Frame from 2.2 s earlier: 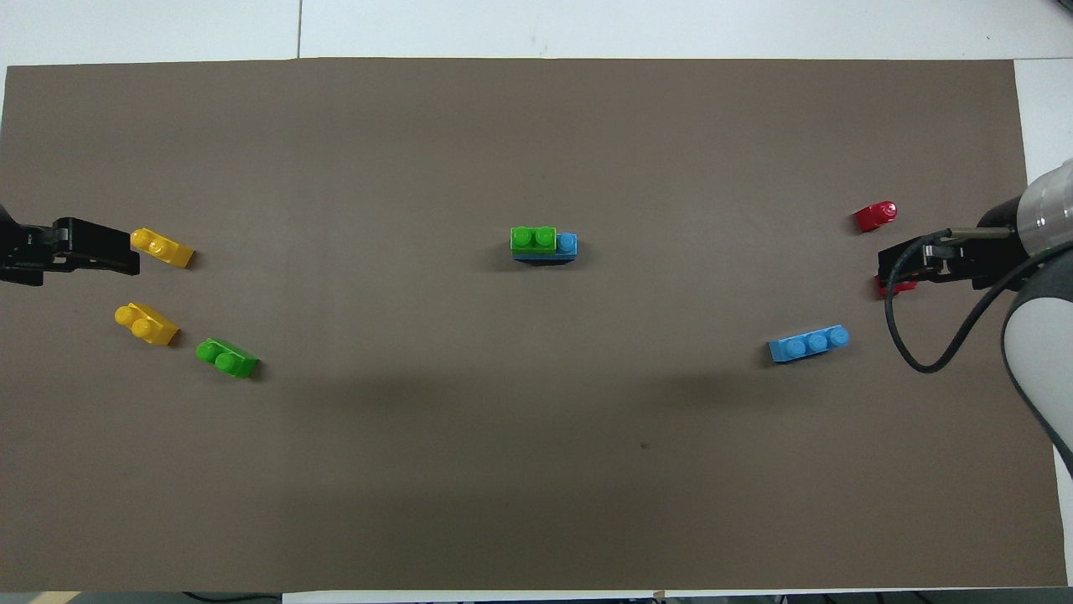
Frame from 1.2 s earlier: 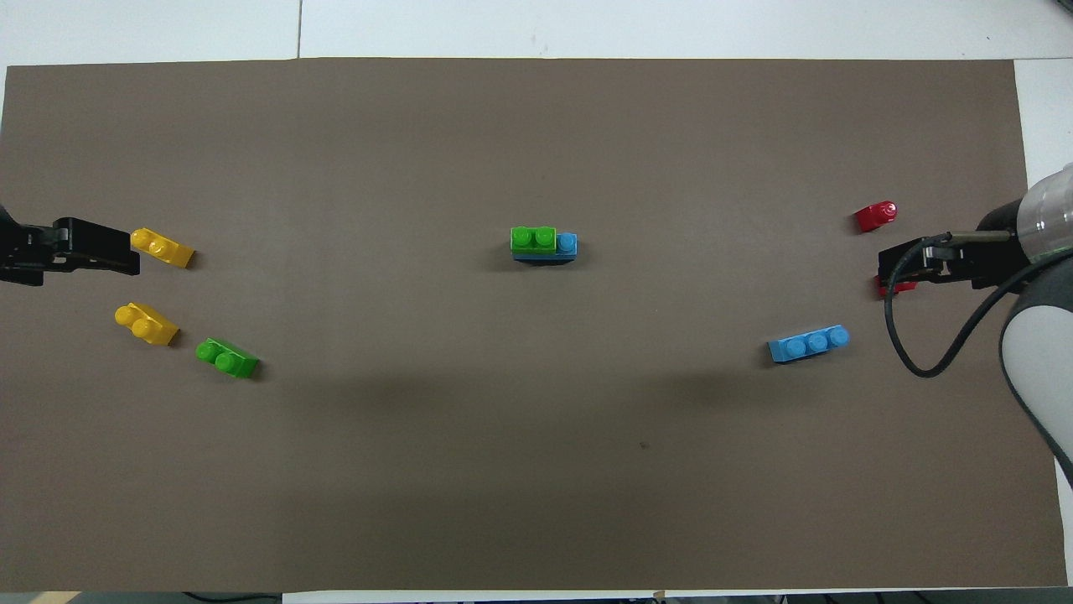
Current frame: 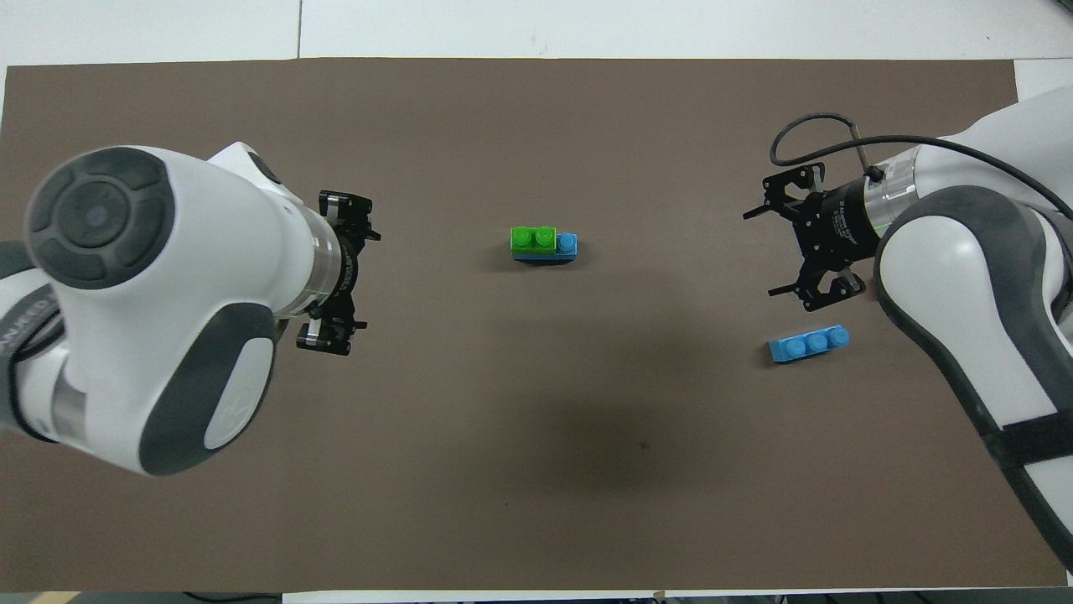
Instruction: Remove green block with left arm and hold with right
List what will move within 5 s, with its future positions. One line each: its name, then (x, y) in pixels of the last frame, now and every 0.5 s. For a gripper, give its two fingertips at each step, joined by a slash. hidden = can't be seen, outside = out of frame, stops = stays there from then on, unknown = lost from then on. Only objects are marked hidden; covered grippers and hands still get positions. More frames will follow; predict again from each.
robot's left gripper: (367, 237)/(353, 318) (453, 226)/(453, 295) (494, 204)/(501, 266) (507, 195)/(518, 257) (512, 206)/(525, 266) (510, 213)/(524, 271) stops
robot's right gripper: (776, 289)/(751, 220) (708, 281)/(698, 213) (642, 289)/(636, 227) (622, 296)/(615, 237) (608, 291)/(603, 232) (599, 292)/(594, 233) (593, 294)/(589, 236) (590, 290)/(587, 233) (587, 281)/(584, 224) (580, 275)/(576, 218) (577, 273)/(574, 216)

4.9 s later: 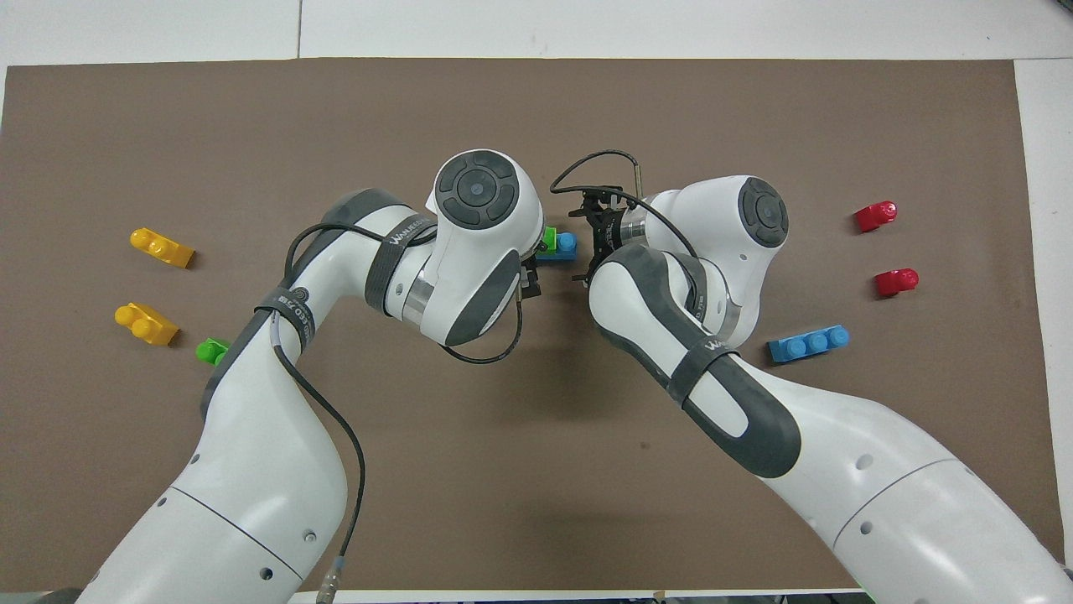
green block: (533, 240) (533, 240) (533, 242) (535, 250) (535, 249) (531, 242) (502, 229) (371, 234) (288, 255) (252, 267) (251, 266)
long blue block: (545, 248) (545, 248) (545, 249) (545, 250) (545, 250) (545, 248) (545, 246) (559, 217) (681, 177) (801, 190) (798, 209)
robot's left gripper: (515, 215)/(529, 274) (516, 214)/(529, 273) (516, 214)/(529, 273) (516, 214)/(530, 273) (517, 221)/(528, 268) (521, 235)/(526, 258) (466, 220)/(470, 246) (361, 223)/(356, 248) (272, 241)/(260, 263) (251, 250)/(238, 269) (255, 249)/(242, 267)
robot's right gripper: (578, 274)/(575, 216) (569, 276)/(564, 219) (565, 274)/(562, 222) (562, 258)/(561, 237) (562, 258)/(561, 237) (563, 257)/(561, 236) (563, 257)/(561, 235) (571, 226)/(569, 203) (717, 176)/(711, 152) (818, 207)/(813, 183) (806, 223)/(804, 202)

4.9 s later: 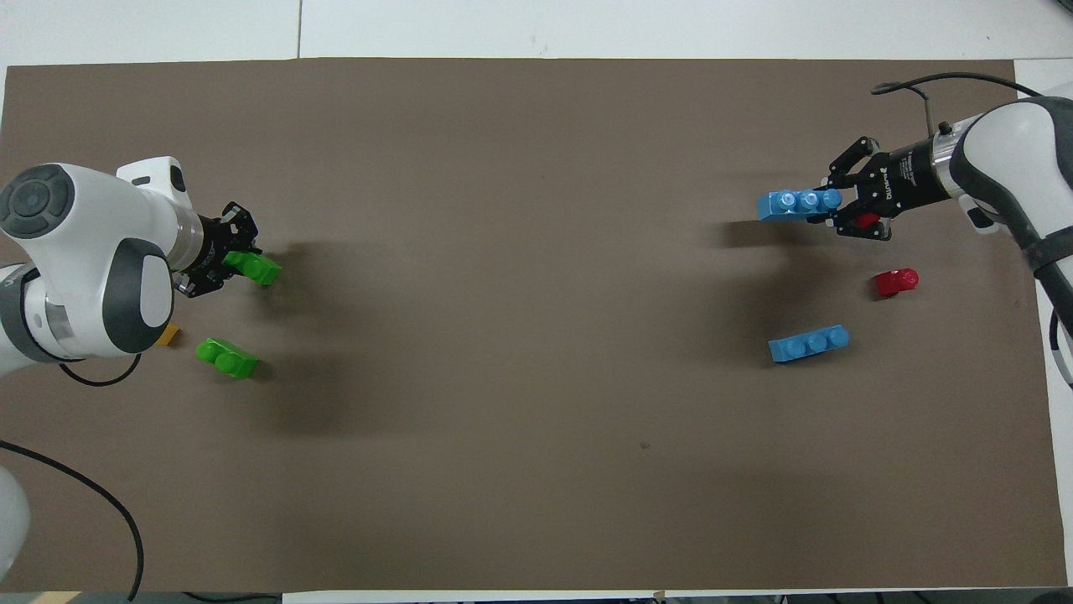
long blue block: (800, 205) (795, 224) (792, 237) stops
robot's left gripper: (252, 249)/(240, 267) (249, 248)/(237, 266) (253, 246)/(236, 268) (254, 228)/(219, 274) (221, 208)/(174, 255) (177, 207)/(103, 233) (134, 240)/(45, 250) (125, 248)/(33, 256) stops
robot's right gripper: (809, 220)/(806, 198) (806, 237)/(804, 217) (804, 249)/(800, 228) (804, 249)/(800, 228) (805, 256)/(795, 215) (876, 235)/(857, 190) (936, 215)/(894, 172) (981, 219)/(915, 205) (970, 232)/(886, 230) (990, 246)/(903, 252) (990, 257)/(902, 263)

